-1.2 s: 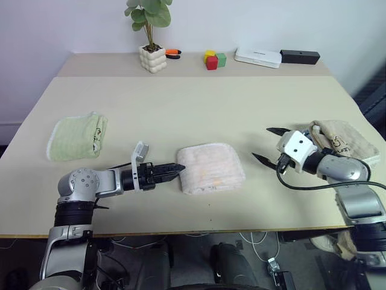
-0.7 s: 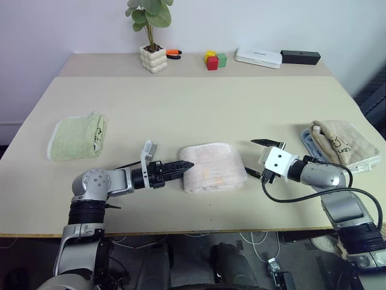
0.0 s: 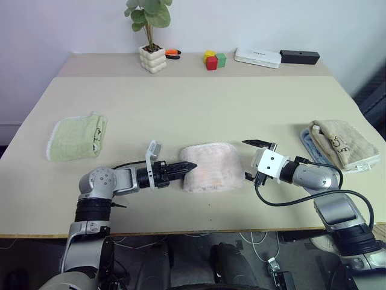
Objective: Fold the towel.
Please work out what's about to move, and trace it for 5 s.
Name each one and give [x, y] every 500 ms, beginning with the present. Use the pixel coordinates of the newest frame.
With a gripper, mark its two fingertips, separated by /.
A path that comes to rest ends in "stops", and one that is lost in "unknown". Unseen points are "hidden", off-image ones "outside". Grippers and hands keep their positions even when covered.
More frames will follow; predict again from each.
folded pink towel: [212, 167] [207, 166] [197, 165] [183, 161] [167, 147] [147, 121] [118, 95] [81, 88] [67, 106] [68, 123] [70, 128]
left gripper: [197, 166]/[194, 169] [190, 165]/[188, 168] [178, 164]/[176, 167] [164, 162]/[163, 165] [151, 147]/[150, 150] [136, 118]/[135, 121] [110, 89]/[110, 94] [73, 82]/[74, 87] [59, 104]/[60, 109] [62, 128]/[63, 132] [67, 137]/[68, 145]
right gripper: [242, 141]/[238, 170] [249, 140]/[241, 168] [254, 138]/[243, 164] [250, 131]/[239, 157] [246, 125]/[233, 152] [241, 120]/[228, 146] [232, 118]/[219, 143] [226, 126]/[216, 150] stops

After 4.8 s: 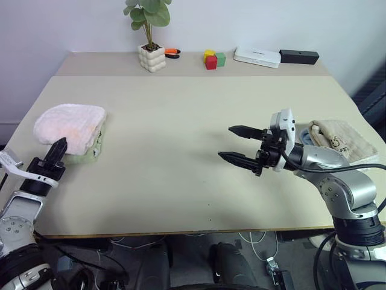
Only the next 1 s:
left gripper: [66, 137]/[66, 141] [68, 137]/[70, 149] [96, 173]/[95, 180]

